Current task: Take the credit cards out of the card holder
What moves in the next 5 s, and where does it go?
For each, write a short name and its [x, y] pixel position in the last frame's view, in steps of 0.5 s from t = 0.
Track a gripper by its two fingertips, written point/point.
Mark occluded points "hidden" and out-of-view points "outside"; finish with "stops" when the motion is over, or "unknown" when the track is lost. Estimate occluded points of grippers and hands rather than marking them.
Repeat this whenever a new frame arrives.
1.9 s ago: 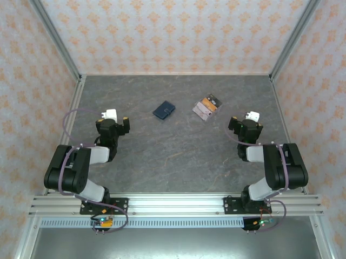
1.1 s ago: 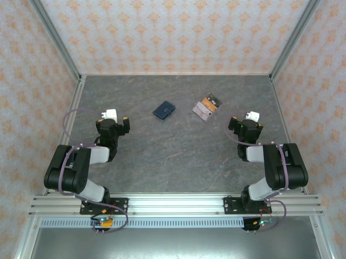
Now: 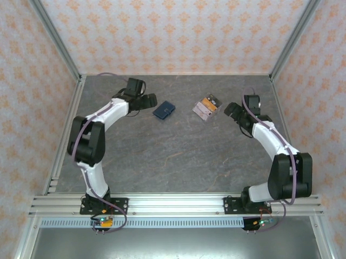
navy blue card holder: [164, 110] [164, 110] [169, 123] [172, 134] [173, 136] [173, 137] [172, 135] [170, 134] [179, 133] [191, 137] [193, 140]
robot's left gripper: [138, 104]/[153, 101] [159, 104]/[166, 103] [164, 116]/[169, 116] [164, 128]/[172, 128] [160, 134]/[166, 133] [161, 135]/[165, 134] [161, 136]/[165, 135] [161, 136]/[165, 135] [148, 124]/[157, 121] [133, 124]/[149, 118] [130, 124]/[148, 117]
robot's right gripper: [230, 110]/[244, 120] [217, 113]/[230, 122] [213, 114]/[226, 124] [193, 127]/[203, 134] [182, 135]/[189, 142] [179, 133]/[185, 139] [173, 128]/[178, 134] [173, 128]/[176, 131] [183, 127]/[185, 128] [200, 128]/[203, 128] [186, 127]/[199, 128]

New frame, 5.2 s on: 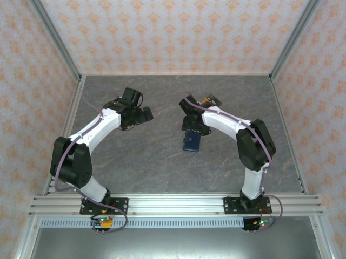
navy blue card holder: [192, 141] [188, 145] [183, 149] [181, 149] [180, 147] [179, 140] [181, 141] [183, 142] [183, 142] stops
robot's left gripper: [130, 124]/[148, 117] [130, 124]/[148, 117] [132, 125]/[150, 118] [149, 127]/[163, 124] [160, 130]/[169, 128] [165, 129]/[172, 128] [171, 135]/[177, 134] [175, 143]/[179, 143] [173, 143]/[180, 142] [177, 143]/[179, 142] [179, 138]/[180, 138]
robot's right gripper: [188, 128]/[202, 130] [185, 130]/[197, 134] [168, 137]/[178, 139] [189, 144]/[197, 147] [189, 147]/[193, 148] [183, 131]/[190, 132] [189, 133]/[196, 136] [188, 136]/[193, 138] [187, 139]/[192, 141] [186, 137]/[190, 139] [188, 134]/[195, 136]

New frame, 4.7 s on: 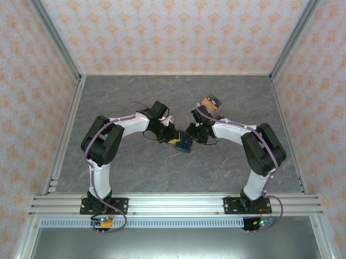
navy blue card holder: [184, 141] [185, 139] [184, 138] [184, 138] [180, 137] [177, 138] [175, 138] stops
robot's left gripper: [178, 141]/[179, 140] [179, 138]/[180, 137] [179, 137]/[179, 137] [178, 137]/[178, 136] [173, 137]/[175, 136] [154, 131]/[168, 125] [132, 126]/[149, 118] [128, 129]/[145, 120] stops
robot's right gripper: [187, 136]/[193, 138] [185, 136]/[193, 138] [185, 138]/[191, 139] [187, 136]/[190, 137] [192, 135]/[195, 136] [188, 137]/[191, 137] [177, 127]/[180, 128] [173, 124]/[180, 125] [178, 134]/[185, 134] [184, 133]/[184, 133] [176, 125]/[176, 125]

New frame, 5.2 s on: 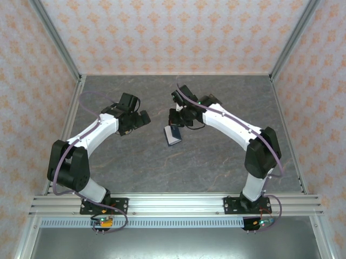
navy blue card holder: [173, 135] [169, 136] [172, 136] [176, 136] [176, 137] [177, 137] [177, 138] [177, 138] [177, 138] [177, 137] [181, 137]
robot's left gripper: [128, 129]/[145, 121] [141, 128]/[152, 122] [175, 127]/[177, 127] [182, 132]/[182, 131] [181, 134]/[181, 134] [169, 125]/[174, 124] [165, 130]/[173, 127] [166, 135]/[175, 132] [167, 137]/[177, 134] [173, 138]/[181, 136] [178, 137]/[184, 135]
robot's right gripper: [172, 123]/[172, 123] [181, 127]/[181, 127] [193, 134]/[193, 134] [192, 129]/[197, 131] [188, 132]/[189, 133] [190, 136]/[191, 136] [190, 136]/[191, 137] [190, 136]/[191, 137] [190, 136]/[191, 137] [190, 136]/[191, 136] [188, 129]/[191, 130]

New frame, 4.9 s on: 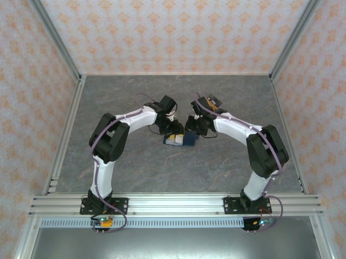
robot's left gripper: [176, 137]/[182, 135] [185, 136]/[191, 133] [187, 136]/[189, 135] [187, 134]/[187, 134] [175, 132]/[182, 130] [174, 136]/[180, 133] [177, 136]/[181, 134] [184, 134]/[185, 134] [172, 135]/[172, 135] [180, 133]/[187, 131] [171, 135]/[175, 133]
robot's right gripper: [187, 129]/[190, 130] [196, 127]/[198, 129] [191, 131]/[194, 133] [191, 136]/[194, 138] [192, 139]/[195, 140] [192, 139]/[195, 140] [192, 139]/[195, 140] [192, 139]/[195, 140] [192, 131]/[195, 132] [193, 129]/[196, 130] [186, 130]/[189, 131]

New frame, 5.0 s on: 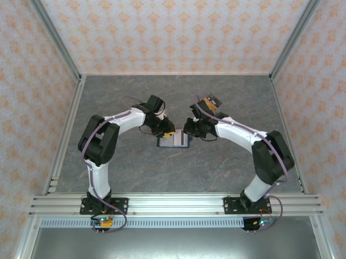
pale credit card with black stripe: [179, 138] [179, 138] [178, 137] [177, 137] [176, 137] [175, 137] [171, 137] [170, 137] [170, 138] [164, 138] [160, 133]
robot's left gripper: [171, 135]/[175, 133] [172, 137]/[175, 136] [173, 137]/[177, 135] [172, 137]/[176, 135] [173, 136]/[174, 136] [173, 136]/[174, 135] [168, 136]/[169, 136] [167, 137]/[168, 136] [166, 137]/[168, 136] [166, 138]/[167, 138] [158, 135]/[158, 135]
robot's right gripper: [186, 131]/[188, 131] [184, 139]/[185, 140] [183, 139]/[185, 139] [181, 138]/[183, 139] [181, 138]/[182, 138] [181, 138]/[182, 138] [181, 138]/[182, 138] [181, 135]/[183, 135] [174, 137]/[175, 138] [174, 138]/[176, 138] [175, 132]/[179, 134]

